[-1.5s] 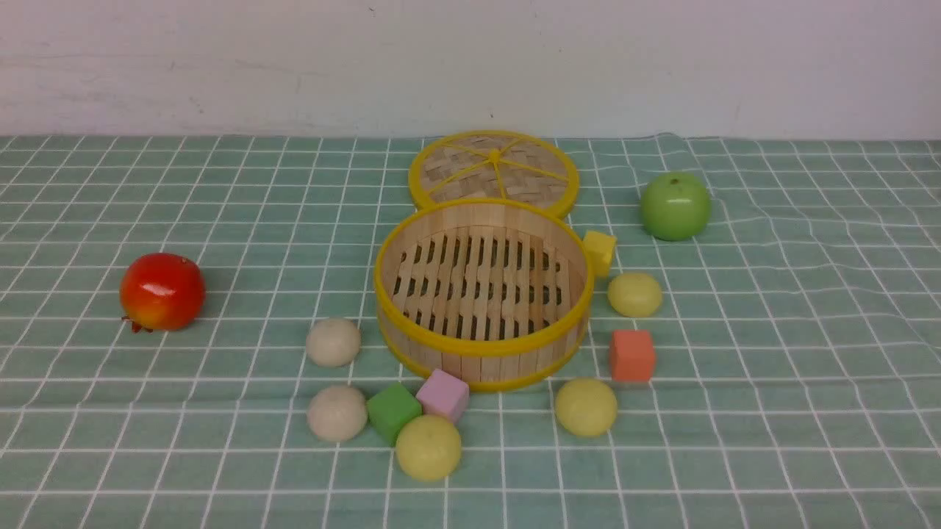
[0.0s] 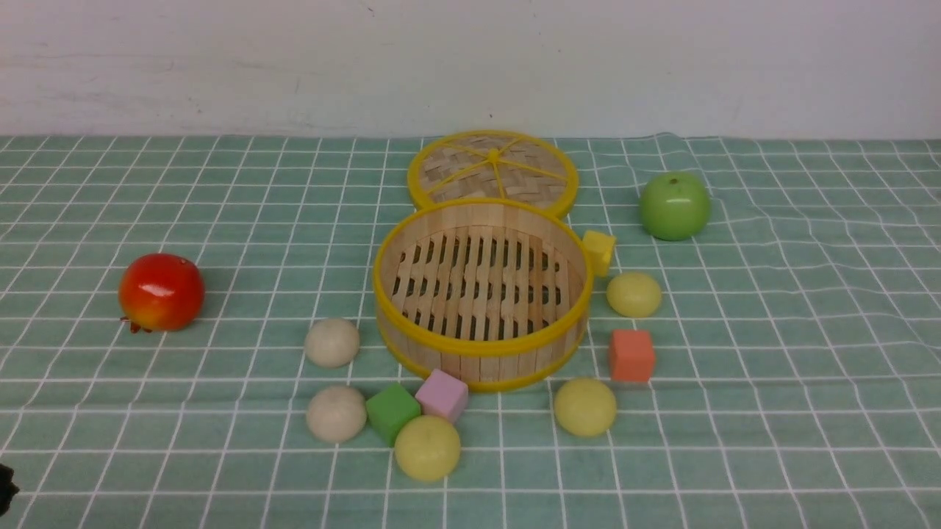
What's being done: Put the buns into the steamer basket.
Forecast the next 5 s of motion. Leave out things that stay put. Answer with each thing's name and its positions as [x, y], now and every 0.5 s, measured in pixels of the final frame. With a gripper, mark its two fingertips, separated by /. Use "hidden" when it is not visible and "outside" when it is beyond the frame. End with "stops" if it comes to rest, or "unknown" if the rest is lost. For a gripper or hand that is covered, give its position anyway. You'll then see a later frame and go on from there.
white bun: [337, 413] [337, 413] [337, 413] [337, 413] [335, 413] [364, 366] [429, 294] [457, 302] [447, 323] stops
robot's left gripper: outside [21, 395]/[21, 395] [216, 403]/[216, 403] [336, 353]/[339, 353] [338, 365]/[367, 368] [347, 357]/[347, 357] [438, 240]/[438, 240] [440, 283]/[442, 283] [408, 248]/[444, 254] [324, 286]/[329, 288] [316, 298]/[352, 299]

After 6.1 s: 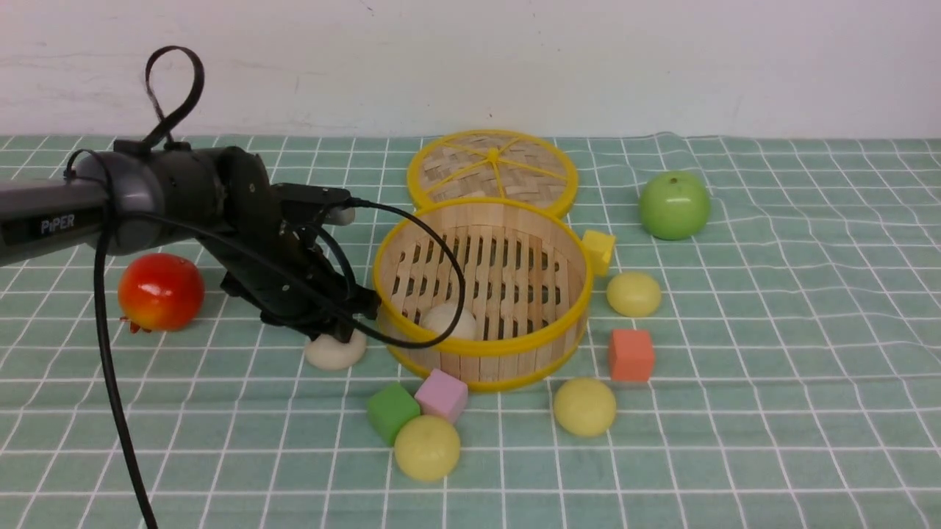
white bun: [335, 345] [367, 309] [419, 260] [406, 273] [406, 276] hidden hidden hidden [406, 276] stops
yellow bun: [428, 447] [428, 447] [428, 447] [428, 447] [428, 447] [428, 447] [427, 448] [423, 454] [451, 339] [461, 253] [444, 242]
robot's left gripper: [334, 305]/[359, 309] [379, 233]/[379, 233] [420, 222]/[421, 223] [419, 222]/[435, 227] [399, 190]/[417, 194] [480, 393]/[481, 393] [449, 396]/[476, 413] [450, 407]/[473, 422] [489, 305]/[489, 305] [468, 185]/[468, 185] [445, 201]/[469, 208]

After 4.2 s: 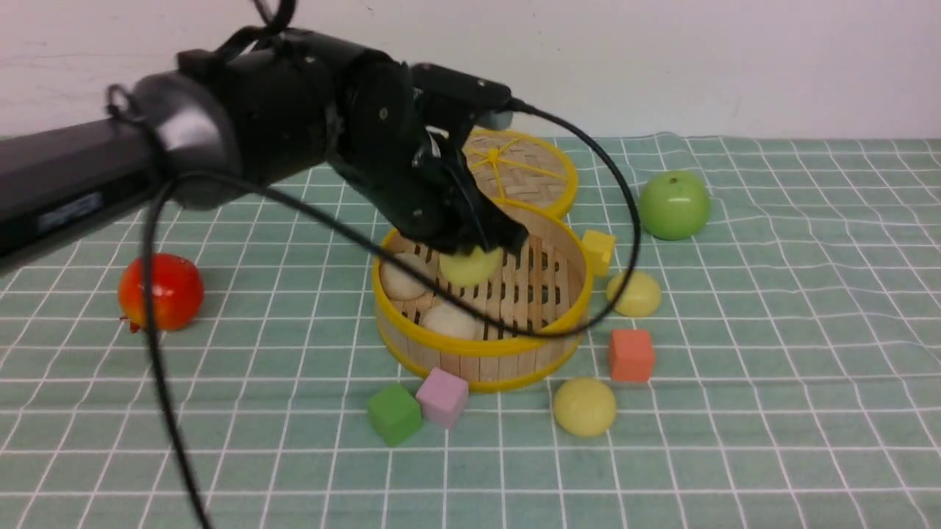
yellow bun: [470, 260] [454, 249] [448, 241] stops
robot's left gripper: [487, 214]/[487, 214] [456, 202]/[458, 202] [438, 163]/[477, 172] [366, 97]/[366, 97] [158, 332]/[158, 332] [110, 398]/[110, 398] stops
robot's right gripper: outside outside outside outside outside outside [927, 507]/outside [743, 442]/[773, 439] [580, 385]/[608, 376] [560, 407]/[585, 398] [579, 401]/[582, 400]

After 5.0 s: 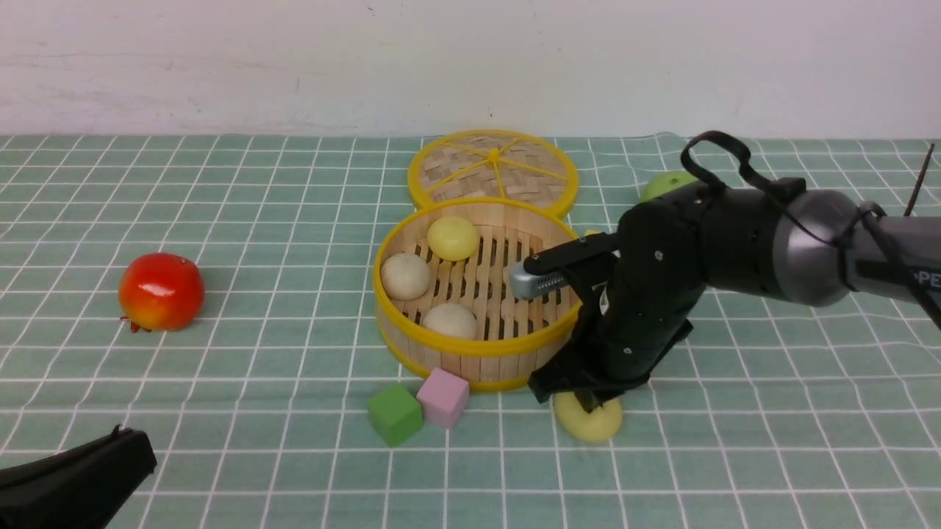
yellow bun: [590, 413] [564, 375] [539, 336] [519, 306] stops
yellow bun: hidden hidden hidden [634, 294] [634, 294] [634, 294] [635, 293] [567, 254] [511, 245] [504, 253] [504, 250]
robot's right gripper: [579, 401]/[582, 400] [561, 293]/[564, 292] [517, 301]/[523, 297] [532, 237]/[580, 213] [635, 270]/[662, 269] [621, 274]/[647, 274] [626, 284]/[639, 284] [592, 194]/[594, 194] [501, 230]/[506, 228] [494, 216]/[542, 202] [763, 314]/[773, 311]

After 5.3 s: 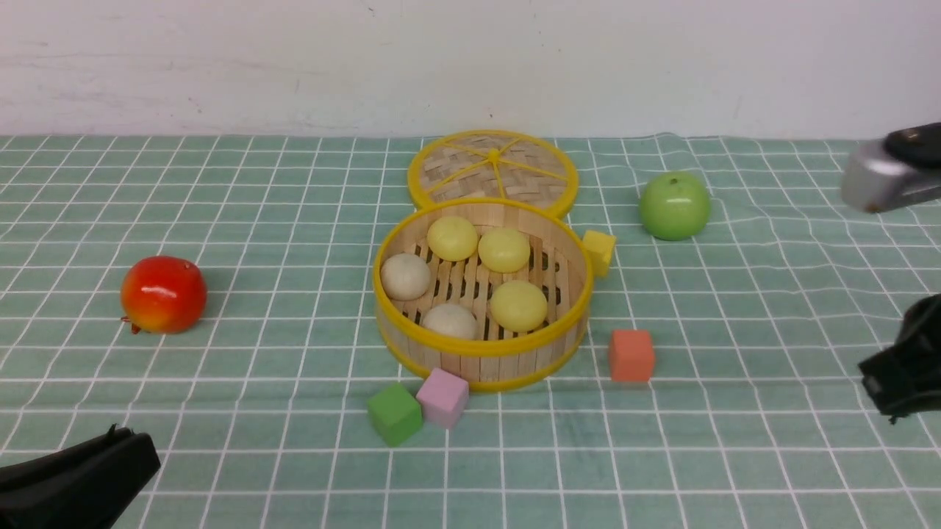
robot's left gripper: [106, 399]/[119, 403] [106, 399]/[119, 403] [105, 400]/[120, 404] [106, 402]/[122, 407] [107, 403]/[123, 408] [107, 406]/[125, 412] [62, 385]/[77, 387] outside outside stops
robot's right gripper: [868, 386]/[868, 386] outside outside outside outside outside outside stops

